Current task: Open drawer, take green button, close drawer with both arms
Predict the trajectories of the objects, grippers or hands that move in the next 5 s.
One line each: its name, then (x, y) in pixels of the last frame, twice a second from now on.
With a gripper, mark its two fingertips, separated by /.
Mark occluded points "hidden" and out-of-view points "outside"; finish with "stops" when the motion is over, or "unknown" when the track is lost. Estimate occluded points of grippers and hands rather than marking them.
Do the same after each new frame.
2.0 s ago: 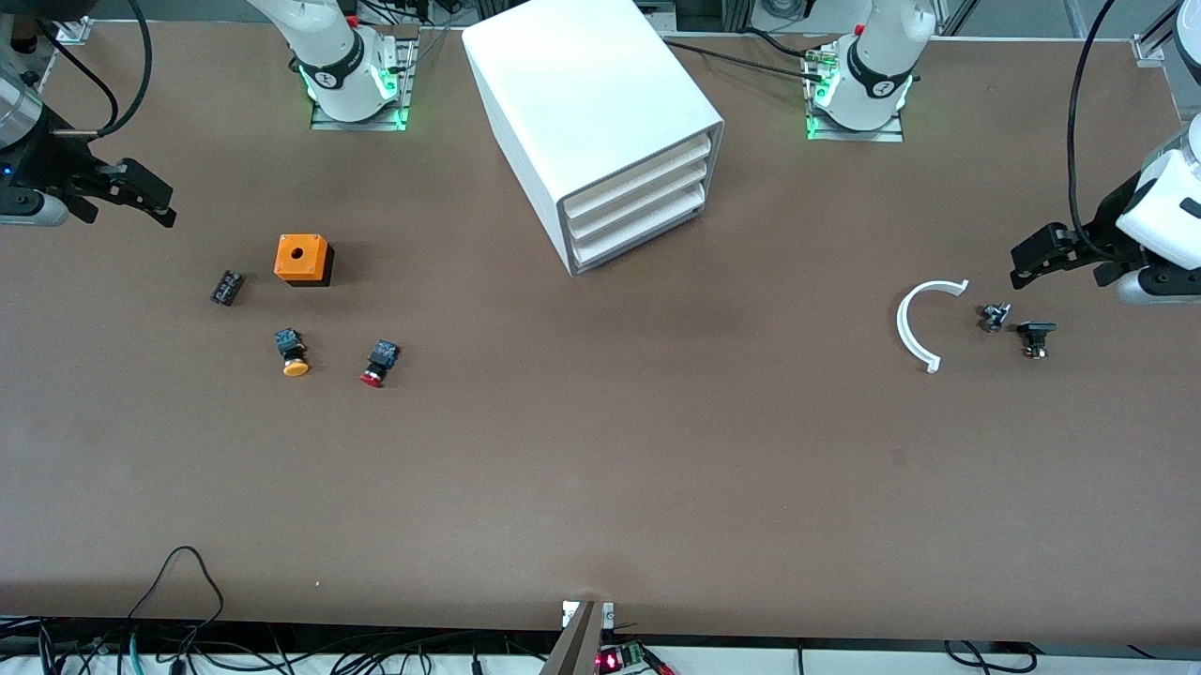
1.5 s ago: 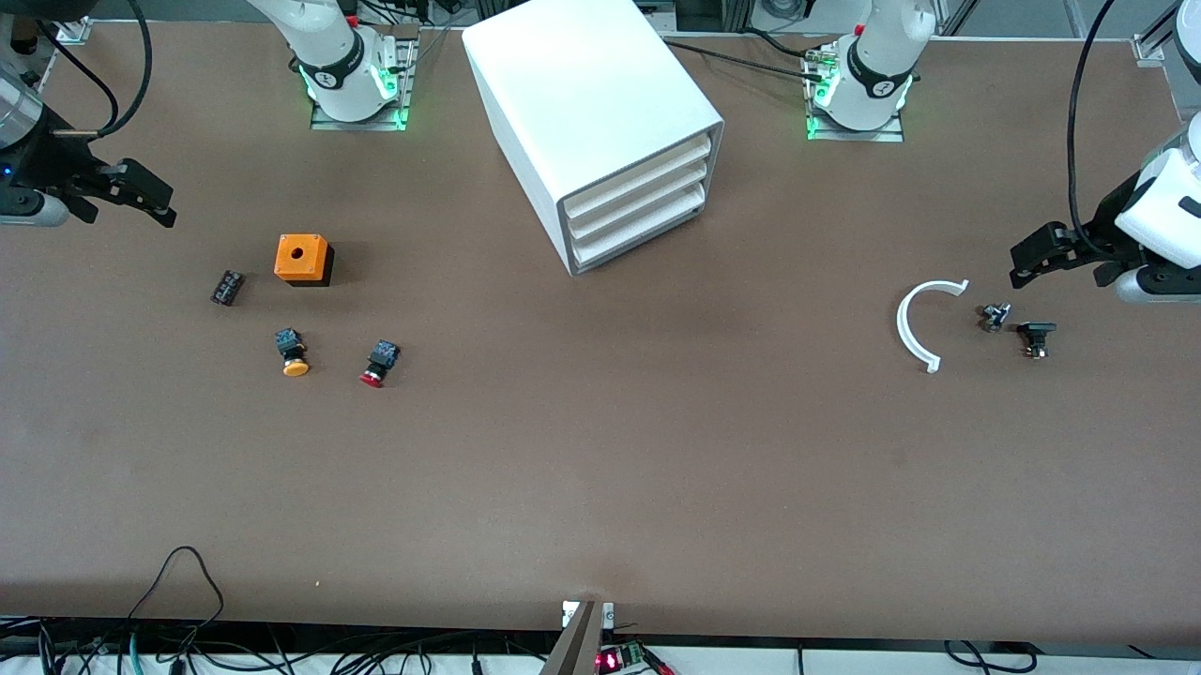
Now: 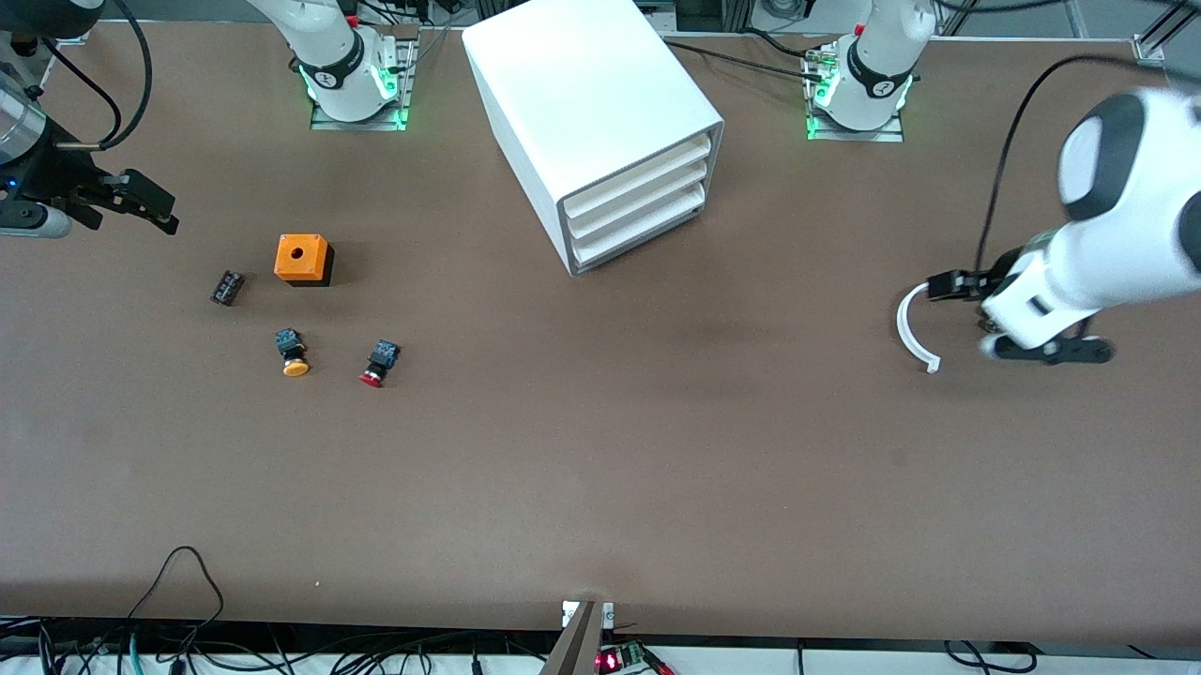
white drawer: (602, 178) (602, 178) (602, 178) (602, 178) (605, 181) (626, 209) (662, 263) stops
robot's left gripper: (932, 294)/(997, 296) (778, 317)/(819, 317) (687, 248)/(714, 263) (654, 209)/(672, 226) (654, 202)/(660, 209) (685, 243)/(687, 246) (716, 293)/(718, 295) (724, 324)/(739, 340) (734, 332)/(759, 357) (771, 372)/(801, 393) (875, 363)/(917, 397)
robot's right gripper: (102, 224)/(172, 229) (119, 251)/(188, 255) (151, 261)/(217, 263) (224, 301)/(282, 299) (286, 329)/(346, 318) (318, 333)/(378, 319) (360, 341)/(418, 322) (434, 349)/(483, 314) (549, 340)/(581, 291) (616, 330)/(619, 277) (656, 300)/(647, 251)

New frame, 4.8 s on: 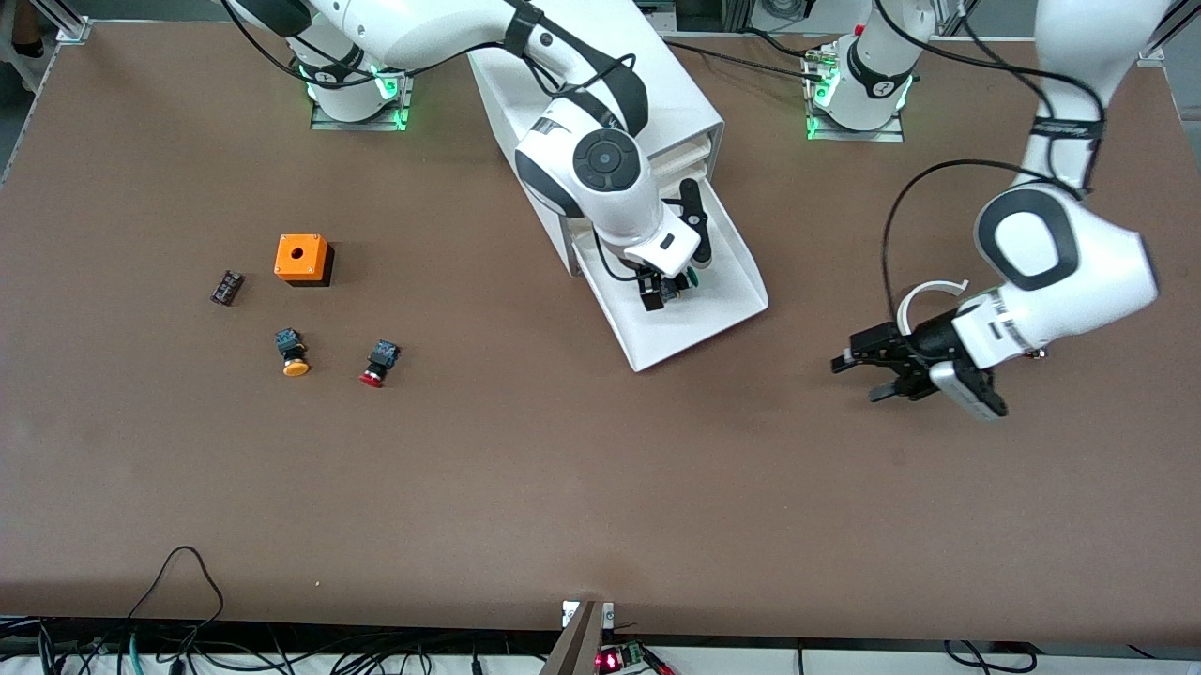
green push button: (674, 285) (674, 285) (674, 285) (674, 285) (674, 284) (680, 284) (693, 286) (602, 352) (479, 342) (470, 336) (465, 331)
robot's left gripper: (835, 369)/(870, 397) (942, 337)/(994, 379) (1013, 297)/(1085, 328) (1017, 285)/(1093, 298) (1020, 288)/(1095, 294) (1029, 267)/(1106, 268) (1027, 265)/(1103, 266) (985, 313)/(1053, 314) (841, 368)/(896, 359) (756, 390)/(804, 377) (740, 389)/(782, 370)
robot's right gripper: (655, 300)/(647, 250) (658, 304)/(648, 255) (667, 314)/(658, 267) (668, 315)/(657, 269) (667, 305)/(661, 279) (669, 303)/(664, 283) (683, 301)/(684, 279) (580, 360)/(598, 341) (463, 349)/(489, 344) (440, 322)/(465, 322) (451, 319)/(473, 318)

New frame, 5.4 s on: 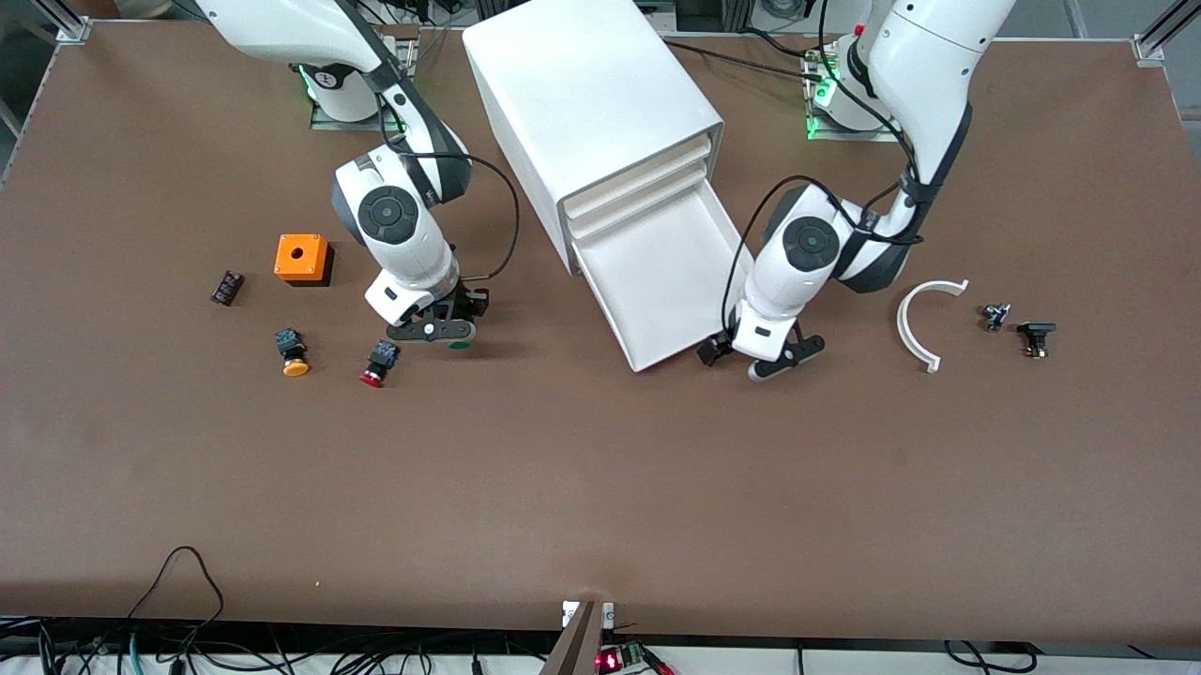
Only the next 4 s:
white drawer: (662, 272) (638, 234) (614, 196) (602, 178) stops
robot's left gripper: (707, 360)/(748, 341) (671, 320)/(714, 306) (640, 266)/(686, 258) (621, 236)/(668, 233) (632, 252)/(680, 246) (753, 330)/(801, 310) (890, 291)/(959, 279) (1012, 246)/(1096, 247) (1004, 244)/(1088, 247)
robot's right gripper: (446, 320)/(467, 320) (442, 319)/(473, 318) (424, 324)/(476, 327) (375, 335)/(435, 344) (274, 320)/(339, 337) (160, 292)/(230, 310) (78, 255)/(154, 266) (76, 209)/(152, 217) (74, 193)/(148, 202)

